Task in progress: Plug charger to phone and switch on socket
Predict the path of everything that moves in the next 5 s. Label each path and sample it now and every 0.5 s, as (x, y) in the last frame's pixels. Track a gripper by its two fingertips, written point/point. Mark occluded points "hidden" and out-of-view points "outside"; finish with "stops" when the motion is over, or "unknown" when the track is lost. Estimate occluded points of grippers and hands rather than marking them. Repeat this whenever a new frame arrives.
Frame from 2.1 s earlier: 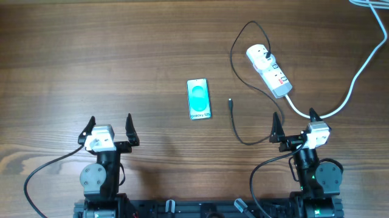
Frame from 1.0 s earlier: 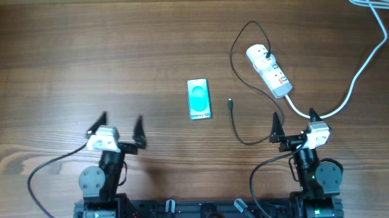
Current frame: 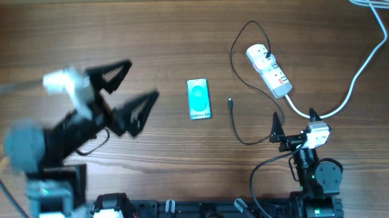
blue-screen phone: (199, 99) (199, 99) (199, 99) (199, 99) (199, 99) (199, 99) (199, 99) (198, 99) (193, 101) (190, 102) (190, 102)
robot's left gripper: (132, 63)/(156, 89) (160, 64)/(184, 62) (177, 87)/(208, 83) (178, 100)/(206, 94) (187, 98)/(214, 93) (186, 99)/(213, 95) (186, 95)/(213, 91) (186, 97)/(213, 94) (181, 99)/(207, 96) (175, 105)/(202, 101) (177, 107)/(203, 100)

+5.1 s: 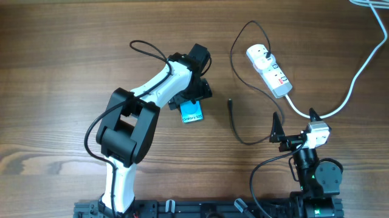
robot's left gripper: (178, 106)/(204, 98) (179, 105)/(204, 96) (178, 107)/(203, 100) (177, 107)/(202, 100) (176, 106)/(202, 100) (176, 105)/(202, 100) (179, 105)/(199, 101) (180, 104)/(198, 101) (179, 105)/(198, 101) (182, 110)/(202, 107) (179, 109)/(202, 104)

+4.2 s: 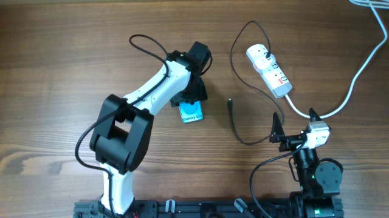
blue-screen phone: (190, 101) (189, 105) (189, 108) (188, 111) stops
robot's left gripper: (180, 103)/(199, 99) (180, 109)/(206, 104) (180, 109)/(199, 105) (180, 110)/(199, 105) (177, 110)/(203, 104) (176, 111)/(203, 104) (171, 116)/(196, 107) stops

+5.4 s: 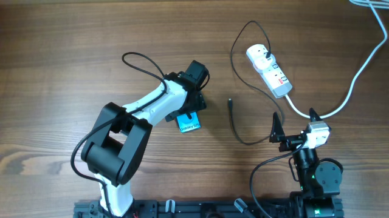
blue-screen phone: (186, 112) (185, 114) (185, 111) (186, 109) (186, 108) (186, 110) (186, 108) (190, 110) (190, 114) (190, 114) (193, 104)
robot's left gripper: (173, 114)/(197, 106) (175, 116)/(193, 110) (177, 110)/(196, 102) (170, 110)/(196, 101) (173, 111)/(198, 101) (176, 111)/(194, 104) (174, 107)/(191, 97) (181, 114)/(200, 107) (176, 117)/(201, 108) (183, 117)/(199, 111) (178, 109)/(193, 99)

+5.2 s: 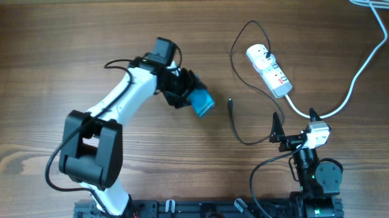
blue-screen phone: (196, 96) (197, 71) (198, 71) (198, 71) hidden hidden hidden hidden (185, 64) hidden (178, 63)
robot's left gripper: (193, 102)/(205, 90) (196, 79)/(199, 61) (196, 80)/(199, 61) (196, 80)/(199, 61) (196, 80)/(199, 61) (196, 80)/(199, 61) (192, 79)/(195, 52) (190, 72)/(191, 57) (190, 67)/(190, 62) (189, 62)/(190, 62) (165, 70)/(165, 69)
robot's right gripper: (275, 113)/(309, 109) (263, 120)/(280, 111) (263, 106)/(283, 112) (195, 98)/(227, 92) (192, 76)/(211, 75) (195, 75)/(204, 76) (198, 70)/(199, 71) (192, 69)/(193, 70) (190, 67)/(190, 68) (175, 54)/(199, 75) (246, 82)/(272, 87)

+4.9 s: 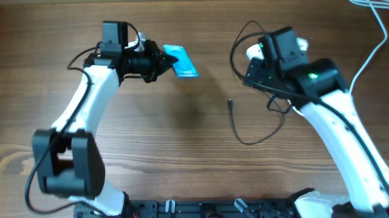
blue-screen phone: (181, 61) (167, 72) (153, 82) (153, 82) (153, 83) (153, 84) (166, 61) (186, 47) (186, 47) (189, 45) (190, 45)
black charger cable: (252, 87) (252, 87) (251, 87) (251, 87) (251, 87) (251, 87) (246, 86) (230, 84) (227, 82) stops
robot's left gripper: (178, 60)/(178, 60) (146, 78)/(147, 78) (146, 78)/(147, 78) (146, 78)/(147, 78) (146, 79)/(147, 79) (146, 79)/(147, 79) (166, 56)/(166, 56) (182, 47)/(182, 47) (182, 47)/(182, 47) (184, 45)/(184, 45) (185, 45)/(185, 44)
robot's right gripper: (253, 74)/(287, 84) (232, 111)/(243, 111) (226, 108)/(239, 108) (220, 110)/(229, 108) (222, 112)/(229, 111) (224, 112)/(225, 111) (219, 109)/(219, 109) (192, 99)/(192, 99) (192, 90)/(192, 90) stops

